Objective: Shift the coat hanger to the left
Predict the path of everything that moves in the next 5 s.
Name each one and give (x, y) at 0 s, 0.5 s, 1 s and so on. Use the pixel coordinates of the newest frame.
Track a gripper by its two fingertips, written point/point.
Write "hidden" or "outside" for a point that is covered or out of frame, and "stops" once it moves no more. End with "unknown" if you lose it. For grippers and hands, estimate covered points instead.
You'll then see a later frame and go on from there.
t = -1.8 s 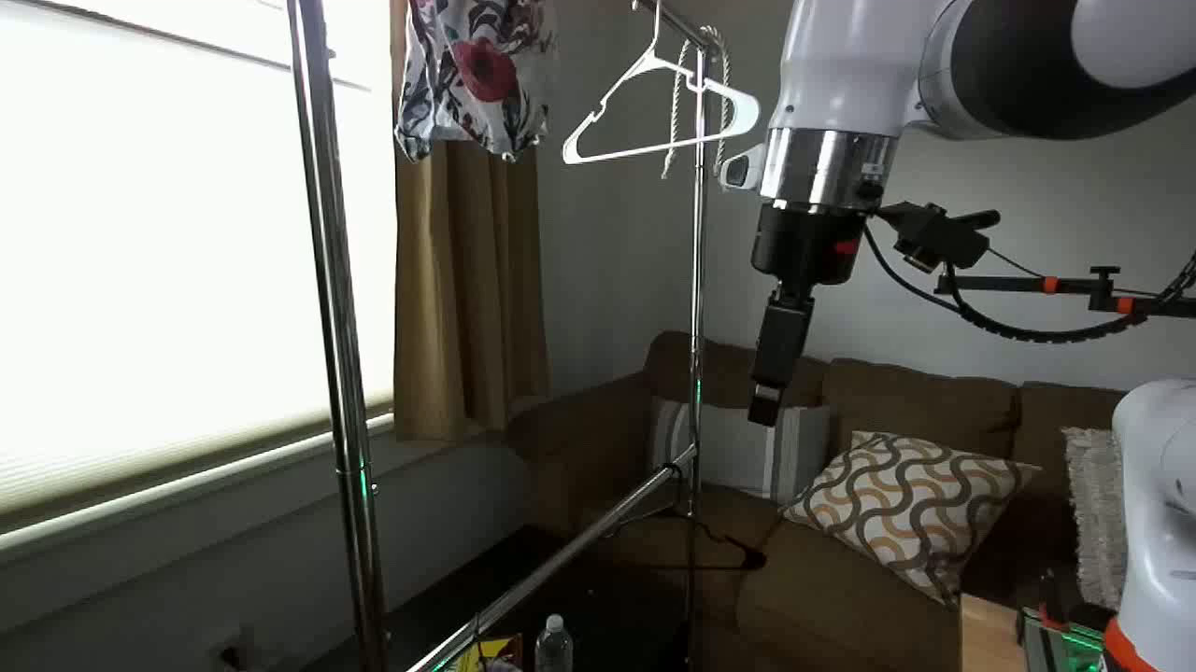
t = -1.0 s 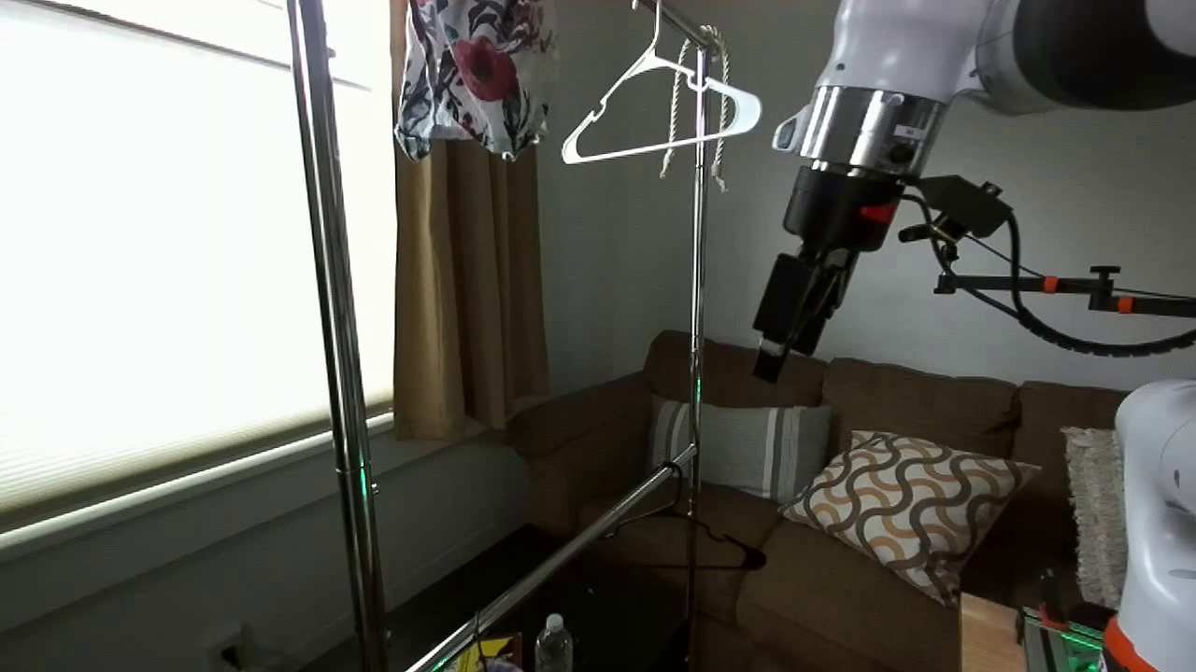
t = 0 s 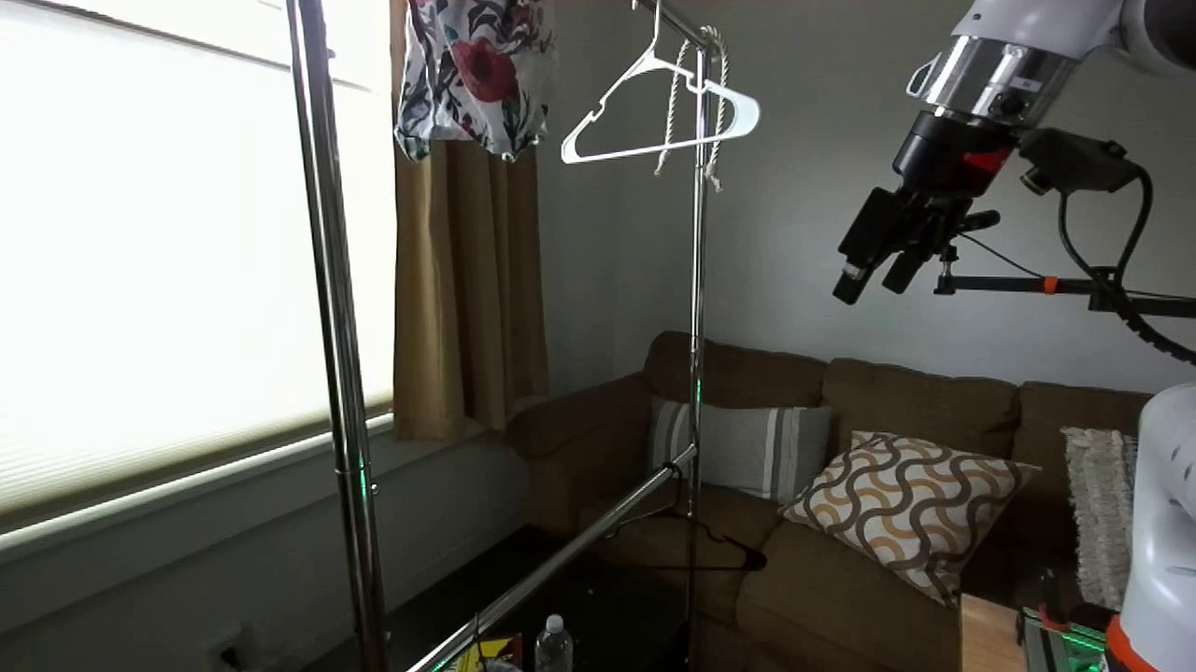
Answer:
white plastic coat hanger: (660, 101) (660, 101) (658, 101) (657, 101) (661, 101) (662, 92) (660, 77) (658, 63) (666, 42) (695, 111) (712, 135)
gripper: (887, 289)/(843, 300) (796, 209)/(756, 205) (729, 147)/(701, 160) (740, 125)/(721, 142) (737, 119)/(713, 135) (718, 115)/(706, 122) (712, 109)/(710, 109) (715, 89)/(713, 89) (730, 47)/(728, 46) (768, 109)/(768, 109) (803, 136)/(804, 137)

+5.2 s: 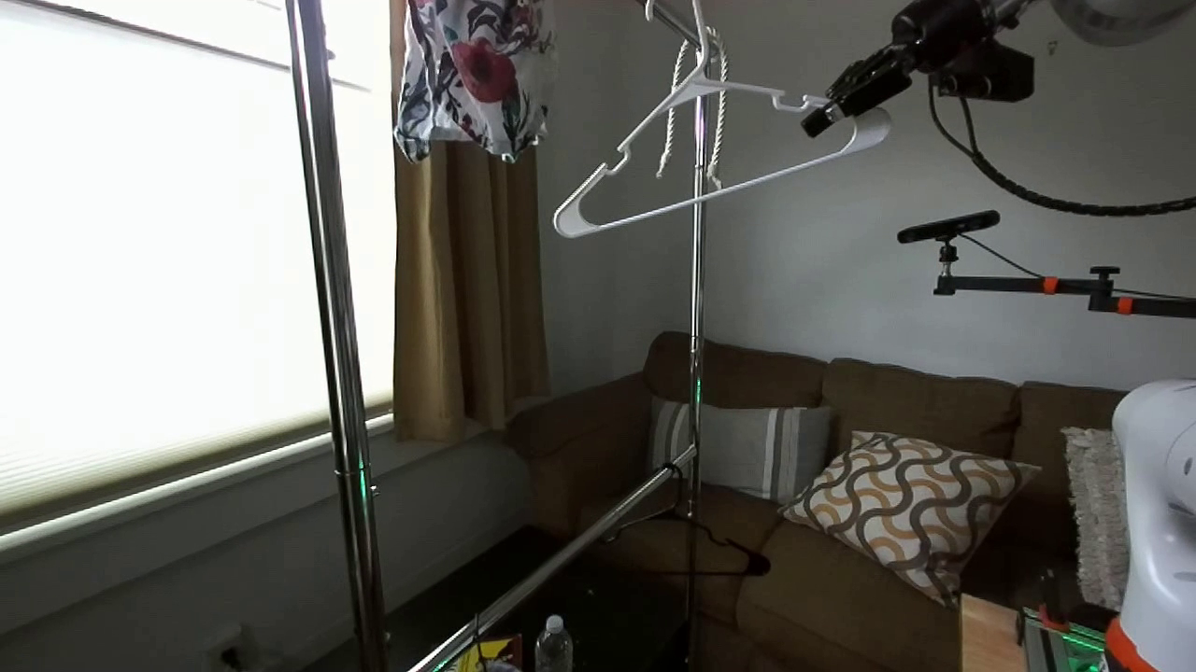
white plastic coat hanger: (716, 133) (685, 98) (680, 134) (672, 87) (653, 80) (658, 113) (684, 159) (710, 205) (739, 231) (761, 244) (719, 207)
gripper: (803, 134)/(804, 134) (778, 89)/(779, 90) (790, 106)/(792, 108) (836, 25)/(840, 27) (804, 18)/(808, 21) (804, 72)/(808, 74) (790, 98)/(794, 99) (822, 123)/(825, 124) (855, 143)/(858, 143) (862, 141)/(863, 141) (854, 32)/(852, 29)

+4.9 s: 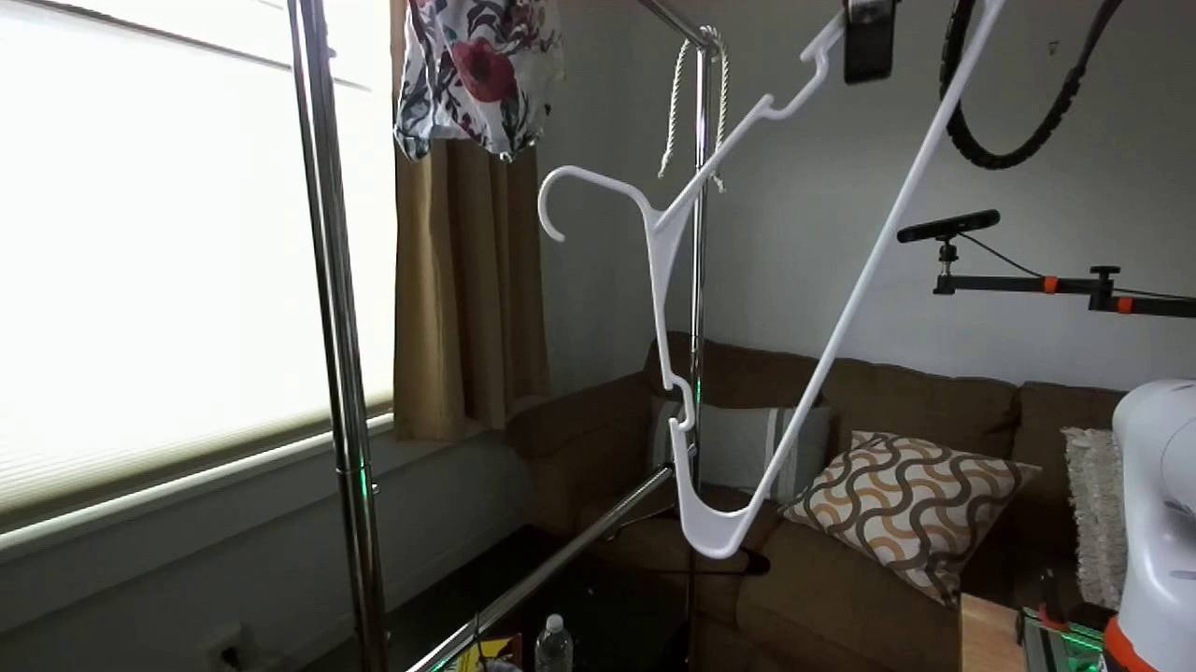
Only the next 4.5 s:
white plastic coat hanger: (757, 233) (615, 136) (486, 75) (459, 48) (433, 21) (422, 6) (445, 14) (454, 18) (437, 16) (426, 15)
gripper: (867, 79)/(866, 78) outside outside outside outside outside outside outside outside outside

